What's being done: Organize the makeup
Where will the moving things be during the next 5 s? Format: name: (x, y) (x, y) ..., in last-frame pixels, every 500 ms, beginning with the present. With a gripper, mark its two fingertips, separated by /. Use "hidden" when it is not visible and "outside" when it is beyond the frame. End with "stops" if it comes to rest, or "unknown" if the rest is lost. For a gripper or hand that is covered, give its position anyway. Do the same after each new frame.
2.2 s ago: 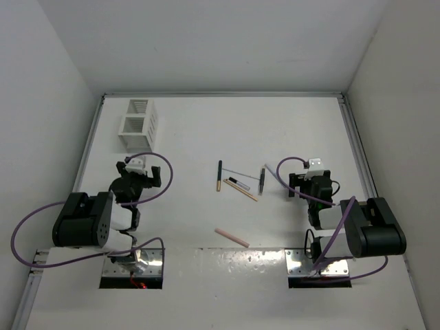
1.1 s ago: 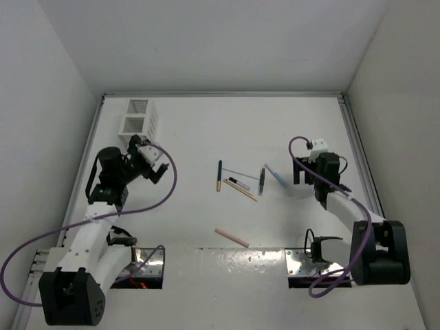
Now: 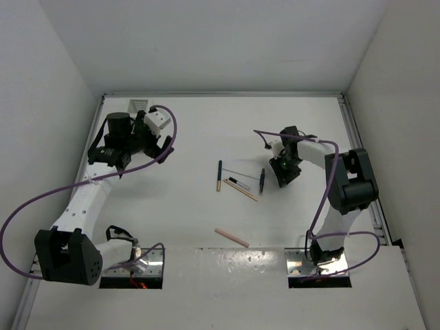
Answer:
black eyeliner pencil: (262, 181) (262, 181) (262, 181) (262, 181) (262, 181) (262, 181) (262, 181) (262, 181) (263, 181) (266, 180) (260, 157)
robot's left gripper: (156, 130)/(173, 148) (159, 132)/(175, 148) (179, 125)/(191, 142) (184, 126)/(195, 142) (190, 131)/(191, 131) (170, 106)/(172, 107) (127, 86)/(129, 86) (133, 94)/(137, 95) (131, 98)/(144, 102) (128, 92)/(141, 98) (152, 103)/(163, 113)
robot's right gripper: (281, 186)/(285, 184) (289, 181)/(289, 181) (232, 145)/(232, 144) (198, 146)/(198, 146) (192, 150)/(192, 150) (197, 149)/(210, 134) (242, 151)/(262, 143) (262, 162)/(274, 159) (263, 172)/(273, 170) (264, 174)/(268, 174) (269, 165)/(271, 164)

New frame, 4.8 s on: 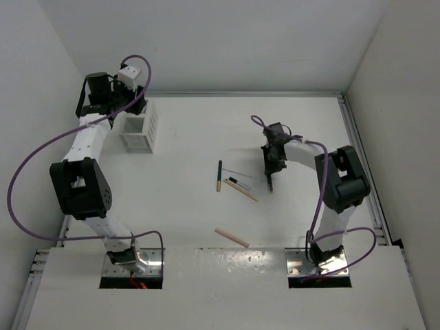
black eyeliner pencil: (269, 179) (249, 130) (206, 119) (193, 112) hidden hidden hidden (143, 110) stops
robot's left gripper: (133, 95)/(146, 102) (189, 113)/(196, 129) (204, 117)/(212, 130) (205, 123)/(207, 125) (152, 93)/(155, 95) (137, 97)/(140, 98) (133, 98)/(142, 103) (115, 86)/(133, 93) (98, 95)/(121, 100) (108, 104)/(130, 109) (123, 109)/(140, 116)
robot's right gripper: (269, 172)/(270, 172) (246, 119)/(248, 119) (205, 110)/(206, 109) (201, 110)/(203, 109) (217, 117)/(234, 113) (233, 144)/(251, 137) (242, 168)/(259, 155) (244, 213)/(251, 199) (240, 238)/(246, 224) (237, 240)/(242, 230) (239, 231)/(239, 231)

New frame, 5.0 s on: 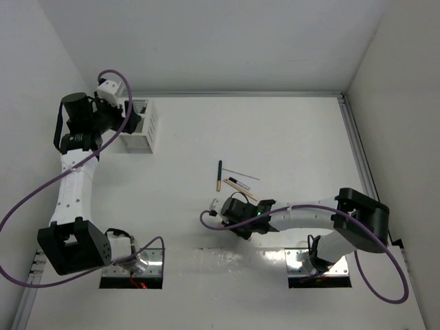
pink makeup tube: hidden (202, 149) (195, 141) (192, 135) (181, 123) (142, 94) (135, 103) (141, 107) stops
robot's left gripper: (123, 109)/(140, 116) (171, 127)/(181, 143) (183, 122)/(190, 135) (190, 118)/(192, 120) (188, 114)/(189, 115) (137, 80)/(140, 81) (132, 89)/(138, 92) (129, 83)/(145, 93) (206, 144)/(218, 153) (212, 163)/(223, 169) (212, 169)/(218, 172)
robot's right gripper: (239, 231)/(239, 231) (209, 159)/(209, 159) (199, 141)/(200, 141) (194, 138)/(194, 138) (191, 141)/(206, 129) (218, 148)/(234, 137) (238, 165)/(255, 154) (249, 168)/(268, 158) (272, 184)/(294, 179) (279, 193)/(301, 189) (282, 195)/(305, 191)

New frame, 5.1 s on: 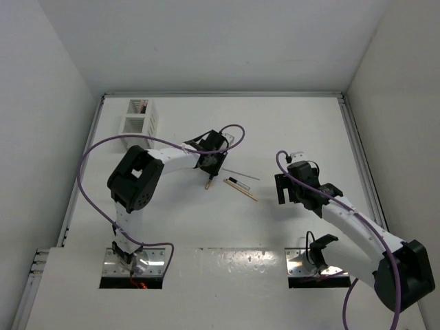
dark green and gold makeup pen: (212, 175) (189, 143) (148, 81) (140, 90) (139, 98) (140, 103) stops
thin silver makeup brush: (241, 174) (241, 174) (241, 174) (241, 174) (241, 174) (241, 174) (241, 174) (241, 174) (241, 174) (241, 177) (240, 164)
robot's left gripper: (212, 169)/(216, 171) (198, 155)/(199, 156) (139, 64)/(140, 65) (135, 86)/(137, 86) (135, 95)/(141, 96) (138, 84)/(148, 91) (233, 150)/(232, 158) (252, 165)/(251, 173) (250, 174)/(249, 181) (251, 177)/(250, 178) (249, 165)/(249, 165)
robot's right gripper: (282, 195)/(305, 191) (279, 194)/(301, 189) (257, 176)/(276, 167) (246, 163)/(264, 154) (246, 162)/(265, 152) (255, 164)/(275, 155) (273, 174)/(291, 170) (280, 183)/(299, 179) (287, 187)/(308, 183) (291, 187)/(313, 183) (296, 185)/(319, 182)

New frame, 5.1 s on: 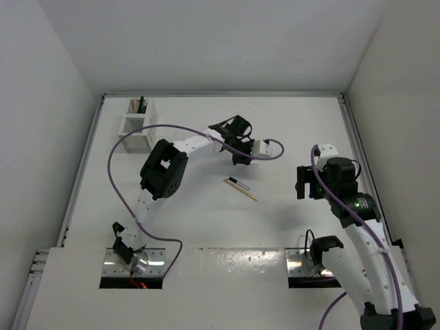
thin silver makeup brush: (240, 162) (202, 103) (142, 102) (138, 112) (137, 121) (138, 127) hidden (138, 127) hidden hidden hidden
robot's left gripper: (248, 162)/(248, 162) (213, 97)/(213, 97) (141, 89)/(141, 89) (139, 100)/(139, 100) (136, 106)/(141, 111) (143, 93)/(147, 98) (221, 155)/(221, 161) (199, 150)/(200, 156) (171, 149)/(174, 153) stops
robot's right gripper: (297, 185)/(319, 182) (284, 175)/(303, 173) (245, 151)/(261, 146) (241, 147)/(257, 142) (239, 151)/(257, 144) (253, 164)/(270, 158) (274, 189)/(287, 187) (256, 182)/(262, 178) (242, 184)/(248, 179) (244, 187)/(249, 183) (247, 183)/(250, 181)

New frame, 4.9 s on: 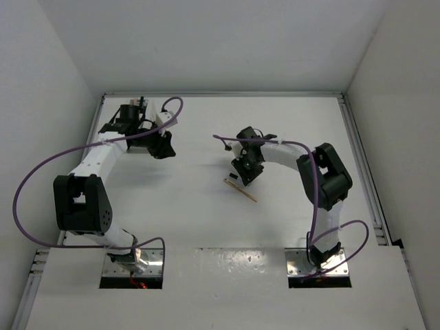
clear tube with black cap: (240, 180) (244, 174) (218, 142) (207, 144) (200, 148) (198, 149) (178, 129) (148, 98) (144, 97) (141, 100) (142, 105)
robot's left gripper: (172, 148)/(175, 153) (174, 145)/(178, 152) (189, 122)/(189, 135) (197, 127)/(193, 138) (202, 136)/(196, 145) (198, 145)/(197, 147) (186, 139)/(186, 141) (149, 96)/(150, 97) (142, 97)/(144, 98) (142, 103)/(143, 104) (139, 100)/(145, 105)
robot's right gripper: (246, 184)/(250, 181) (249, 179)/(249, 179) (221, 147)/(222, 147) (209, 154)/(210, 153) (205, 156)/(205, 156) (201, 156)/(205, 154) (227, 136)/(245, 135) (249, 126)/(269, 126) (247, 122)/(266, 122) (247, 124)/(267, 123) (247, 126)/(267, 126)

